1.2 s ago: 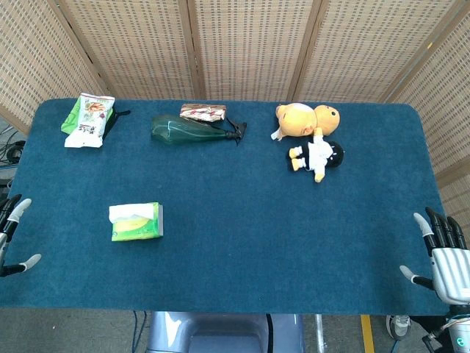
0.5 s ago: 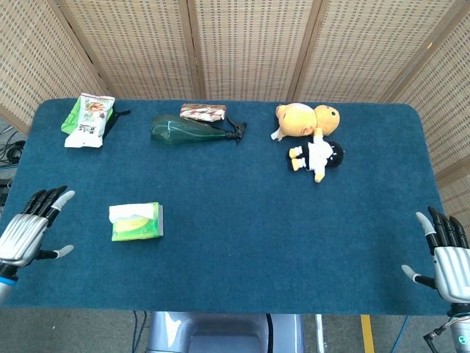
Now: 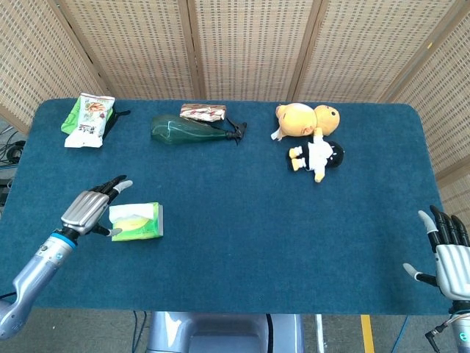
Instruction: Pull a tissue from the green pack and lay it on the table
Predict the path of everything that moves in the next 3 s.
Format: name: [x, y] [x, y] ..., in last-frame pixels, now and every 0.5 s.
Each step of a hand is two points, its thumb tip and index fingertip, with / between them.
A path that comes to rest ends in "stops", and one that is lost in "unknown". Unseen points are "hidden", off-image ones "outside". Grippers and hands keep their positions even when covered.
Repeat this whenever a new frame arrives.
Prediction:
white tissue: [132, 213] [132, 212] [133, 210] [133, 199] [187, 183] [226, 213] [225, 218]
left robot hand: [120, 230]/[131, 182] [129, 224]/[138, 198] [131, 210]/[132, 201] [128, 187]/[130, 182] [178, 182]/[179, 178] [224, 240]/[228, 229] [212, 238]/[228, 188]

